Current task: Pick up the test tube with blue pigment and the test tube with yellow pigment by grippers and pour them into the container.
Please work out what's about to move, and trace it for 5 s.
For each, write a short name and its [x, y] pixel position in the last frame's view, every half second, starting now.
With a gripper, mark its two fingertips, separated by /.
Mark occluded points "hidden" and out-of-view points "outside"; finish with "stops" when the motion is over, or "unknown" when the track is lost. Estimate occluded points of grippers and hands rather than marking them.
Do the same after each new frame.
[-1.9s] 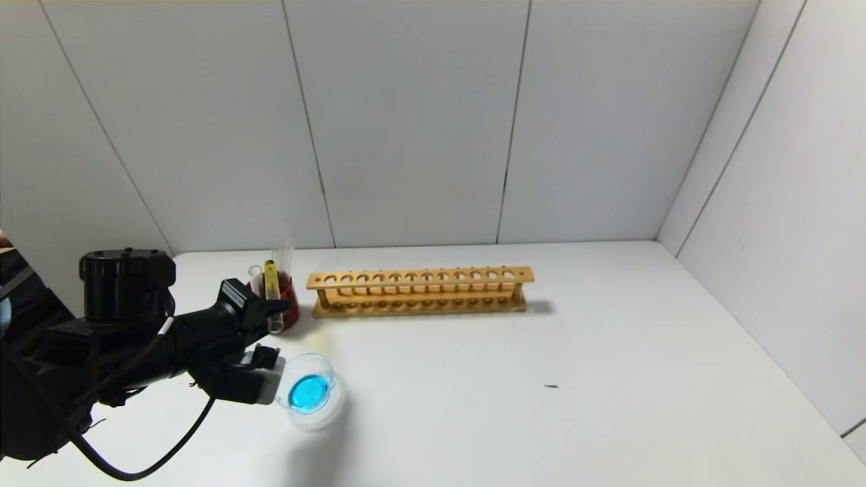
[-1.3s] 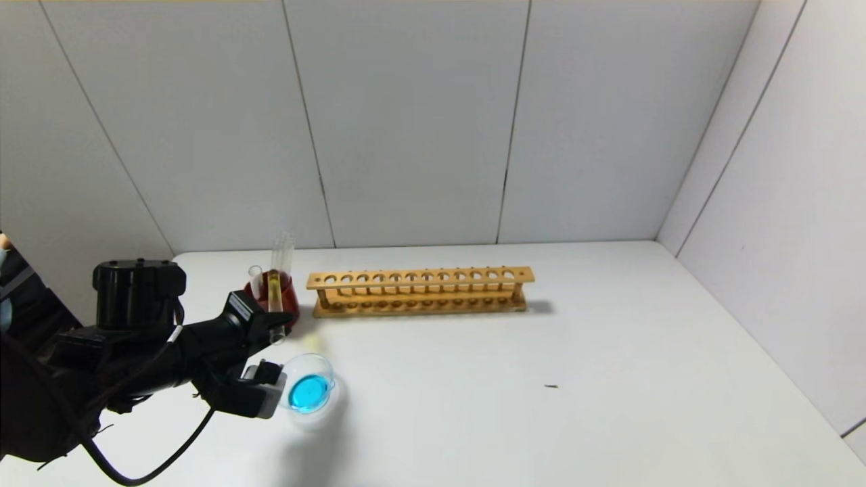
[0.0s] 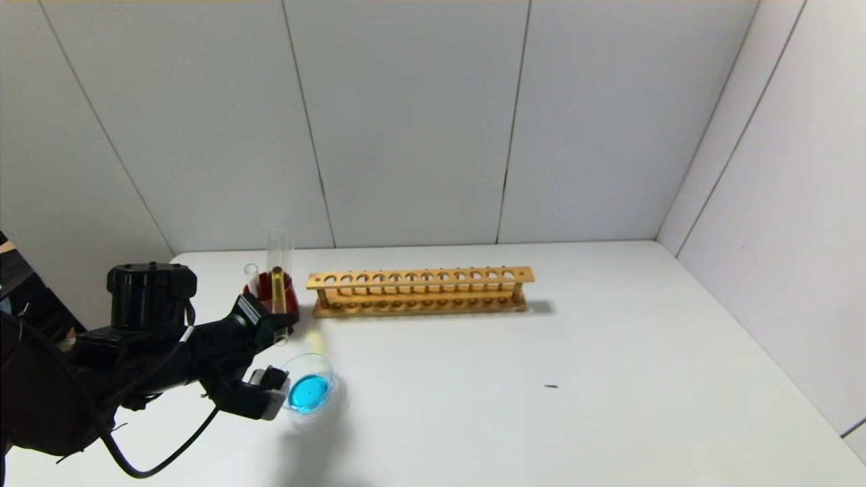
test tube with yellow pigment: [279, 304] [280, 302] [283, 300] [283, 298] [283, 296] [284, 295] [286, 293] [286, 290] [286, 287] [286, 282] [286, 276]
robot's left gripper: [293, 318]/[289, 327] [294, 317]/[289, 324] [296, 316]/[291, 323] [296, 313]/[291, 320] [295, 311]/[290, 318] [297, 308]/[291, 315] [300, 307]/[295, 314] [299, 304]/[294, 311] [299, 302]/[293, 308] [298, 298]/[292, 304] [296, 292]/[291, 297]

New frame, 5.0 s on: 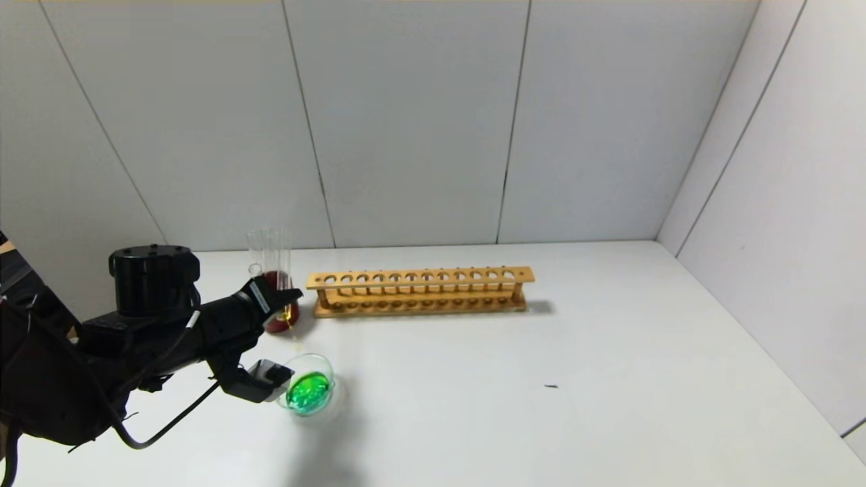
test tube with yellow pigment: [286, 276] [285, 271] [281, 263] [272, 255] [271, 252] [271, 251] [268, 255] [271, 250] [269, 245] [253, 256] [240, 268]
robot's left gripper: [296, 292]/[291, 297] [294, 288]/[288, 293] [291, 283]/[284, 288] [285, 281]/[278, 285] [284, 280]/[277, 284] [282, 285]/[274, 289] [279, 286]/[271, 288] [282, 285]/[274, 287] [281, 280]/[273, 282] [266, 285]/[258, 289] [250, 285]/[248, 295]

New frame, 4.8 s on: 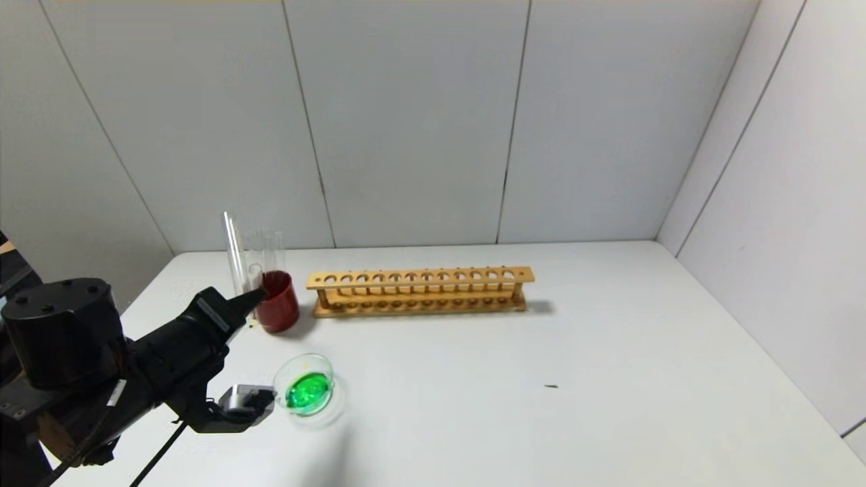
test tube with yellow pigment: [240, 268] hidden hidden [192, 252] [173, 254] [191, 242] [215, 254] [225, 264] [233, 273] [242, 282] [247, 287]
robot's left gripper: [259, 292]/[254, 299] [232, 265]/[237, 277] [236, 227]/[248, 234] [156, 211]/[172, 215] [150, 221]/[165, 222] [171, 211]/[183, 211] [188, 225]/[199, 222] [201, 232]/[211, 229] [213, 254]/[223, 252] [218, 260]/[228, 258] [222, 259]/[232, 257]

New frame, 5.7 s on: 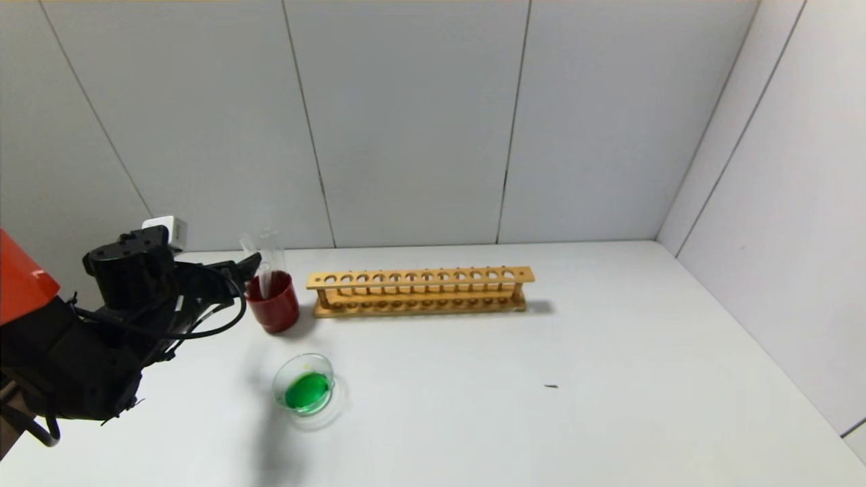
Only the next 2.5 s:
robot's left gripper: [202, 264]/[254, 253] [195, 252]/[252, 239] [158, 209]/[224, 198] outside/[51, 174] outside outside

